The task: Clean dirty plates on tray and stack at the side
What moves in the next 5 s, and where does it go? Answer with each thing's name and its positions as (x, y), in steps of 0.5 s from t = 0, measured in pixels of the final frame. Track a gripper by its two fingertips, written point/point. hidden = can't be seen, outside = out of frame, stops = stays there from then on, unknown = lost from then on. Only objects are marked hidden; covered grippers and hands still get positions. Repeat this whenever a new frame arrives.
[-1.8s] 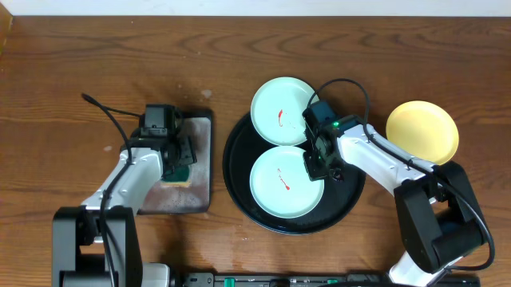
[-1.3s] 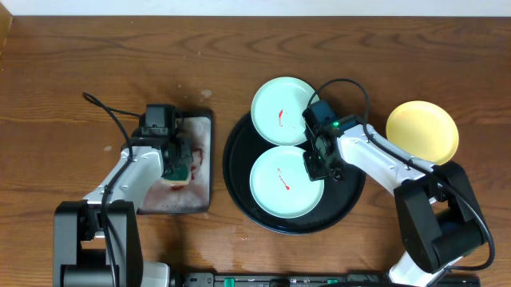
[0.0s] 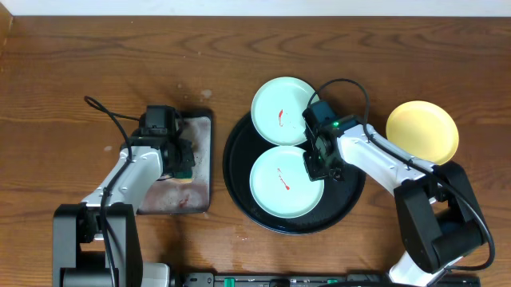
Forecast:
green and yellow sponge: (180, 162) (183, 162) (190, 162) (201, 162) (207, 154) (199, 140) (188, 130) (177, 128) (175, 128) (184, 132) (195, 140)
rectangular soapy water tray: (176, 161) (176, 161) (176, 161) (178, 161) (186, 159) stops
robot's left gripper: (180, 161)/(182, 161) (184, 161)/(186, 160) (190, 161)/(192, 160) (206, 160)/(208, 160) (211, 158)/(212, 158) (198, 139)/(200, 139) (186, 127)/(188, 126) (173, 128)/(174, 127) (174, 129)/(175, 129) (175, 128)/(176, 128) (179, 132)/(180, 131)

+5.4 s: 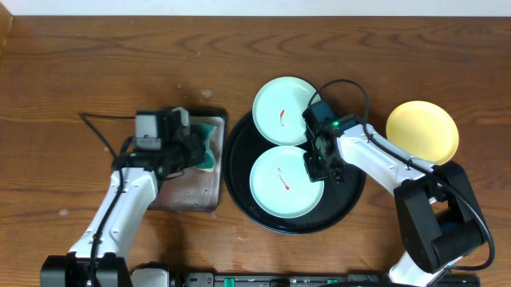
green and yellow sponge: (204, 147) (249, 148) (287, 170) (288, 173) (282, 173) (282, 175) (277, 172) (276, 167) (283, 176) (257, 154) (209, 138)
robot's left gripper: (202, 147)/(204, 147) (248, 150)/(250, 150) (287, 172)/(288, 173) (289, 176)/(291, 176) (273, 170)/(275, 170) (290, 181)/(292, 181) (273, 175)/(275, 175) (272, 163)/(274, 163) (282, 179)/(284, 179) (259, 152)/(261, 153) (204, 138)/(206, 138)

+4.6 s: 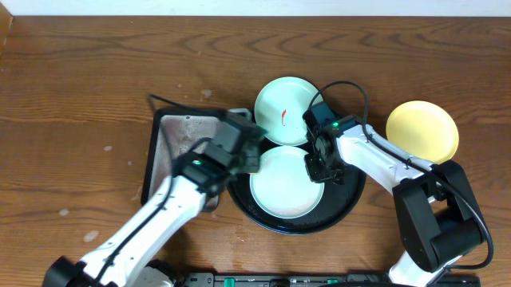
green and yellow sponge: (250, 147) (206, 141) (193, 155) stops
mint green plate: (287, 182) (287, 178) (295, 157) (307, 133) (290, 118) (304, 118) (343, 115) (398, 118) (425, 132) stops
robot's left gripper: (248, 149)/(250, 149) (196, 139)/(198, 138) (192, 156)/(194, 156) stops
robot's right gripper: (319, 177)/(324, 176) (318, 175)/(318, 175) (333, 143)/(333, 143) (340, 121)/(340, 121) (313, 111)/(313, 111) (320, 108)/(320, 108) (377, 115)/(377, 115) (436, 132)/(436, 132) (455, 155)/(455, 155) (422, 128)/(437, 141) (353, 99)/(374, 97)

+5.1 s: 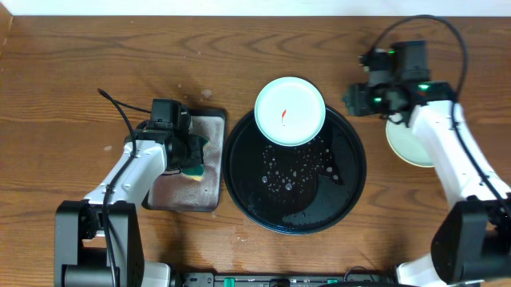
mint green plate: (290, 111) (290, 111) (295, 132) (297, 143) (298, 149) (299, 154) (294, 151) stops
robot's left gripper: (193, 157)/(195, 157) (193, 157)/(195, 157) (193, 157)/(195, 157) (193, 157)/(195, 157) (193, 157)/(195, 157) (193, 157)/(195, 157) (190, 155)/(197, 154) (179, 149)/(198, 147) (196, 162)/(197, 162) (180, 151)/(199, 149) (182, 159)/(199, 157)
robot's right gripper: (342, 99)/(363, 96) (318, 113)/(333, 110) (324, 122)/(324, 122) (331, 145)/(331, 145) (324, 141)/(337, 141) (325, 146)/(333, 146) (327, 151)/(327, 151) stops

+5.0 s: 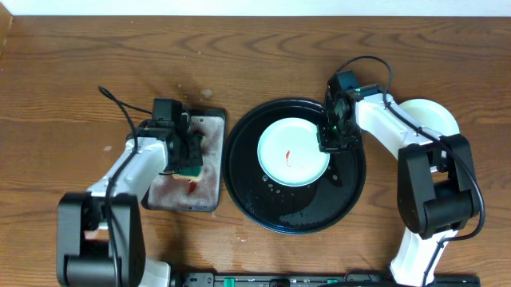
green and yellow sponge: (189, 157) (190, 158) (186, 143) (178, 133) (175, 136) (173, 138) (170, 136) (166, 129) (168, 127) (179, 133) (191, 143)
mint green plate: (294, 151) (294, 151) (294, 151) (294, 151) (294, 151) (294, 151) (294, 151) (294, 151) (294, 151) (292, 153) (286, 160)
robot's left gripper: (182, 159)/(199, 157) (190, 159)/(192, 159) (184, 142)/(186, 142) (179, 135)/(180, 135) (170, 142)/(171, 142) (172, 141)/(173, 141) (172, 141)/(173, 141) (166, 128)/(167, 128) (166, 128)/(167, 127) (183, 137)/(184, 136) (188, 151)/(190, 151)

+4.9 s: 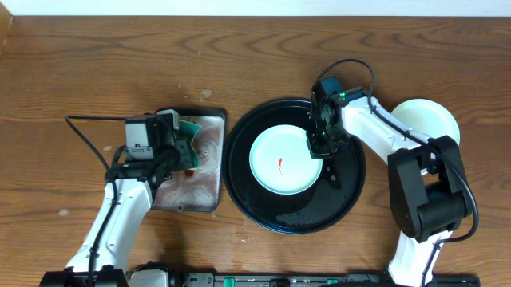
green and yellow sponge: (187, 144) (209, 138) (255, 135) (285, 158) (280, 158) (276, 158) (279, 163) (283, 168) (276, 160) (292, 168) (284, 161)
robot's left gripper: (187, 147)/(189, 147) (209, 141)/(211, 141) (256, 139)/(258, 139) (287, 162)/(289, 162) (274, 161)/(276, 161) (273, 162)/(275, 162) (287, 170)/(289, 170) (278, 169)/(280, 169) (268, 165)/(270, 164) (295, 174)/(297, 173) (284, 172)/(286, 171)

